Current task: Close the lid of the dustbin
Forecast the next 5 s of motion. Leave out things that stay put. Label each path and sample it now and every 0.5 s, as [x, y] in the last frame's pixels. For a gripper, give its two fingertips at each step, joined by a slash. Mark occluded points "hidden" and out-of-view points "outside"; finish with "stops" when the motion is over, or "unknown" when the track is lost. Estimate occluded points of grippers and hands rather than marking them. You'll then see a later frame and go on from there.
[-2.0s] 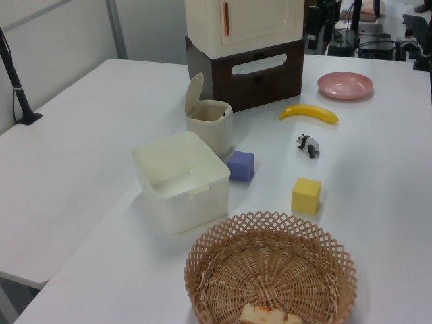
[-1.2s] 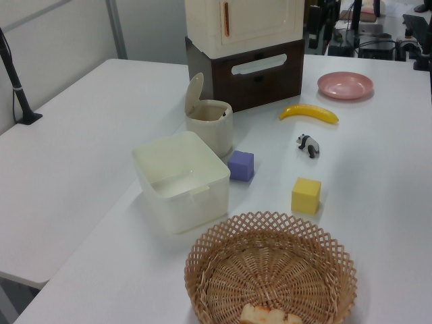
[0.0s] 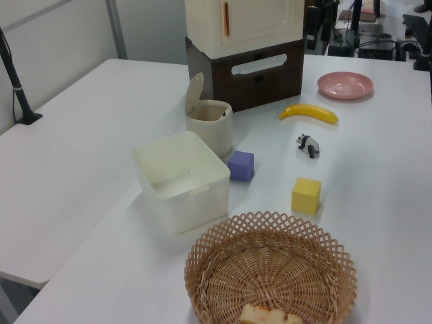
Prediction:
gripper: [324, 41]/[311, 49] [323, 44]/[310, 52] [323, 45]/[310, 53] [321, 50]/[310, 57] [314, 60]/[311, 62] [291, 58]/[289, 60] [235, 75]/[233, 76] [204, 62]/[203, 63] [188, 62]/[187, 62] [180, 73]/[179, 73] [183, 67]/[182, 67]

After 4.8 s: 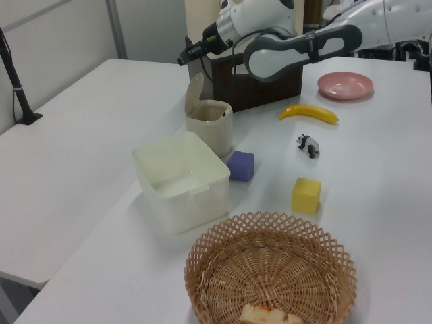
cream dustbin lid: [194, 93] [197, 94] [201, 97] [207, 107] [209, 111] [208, 112] [208, 112] [208, 112] [210, 110] [211, 108] [212, 107]
gripper: [180, 63]/[179, 64] [188, 77]/[187, 78] [196, 90]/[196, 90] [200, 108]/[200, 108] [202, 114]/[202, 114] [202, 115]/[202, 115] [203, 117]/[202, 117] [202, 116]/[202, 116] [203, 115]/[203, 115] [209, 106]/[209, 106] [219, 106]/[219, 106]

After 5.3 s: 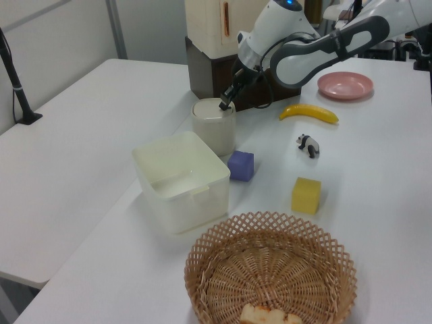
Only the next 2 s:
gripper: [222, 109]/[222, 109] [223, 107]/[223, 107] [251, 84]/[251, 84] [306, 58]/[306, 58] [338, 49]/[335, 57]

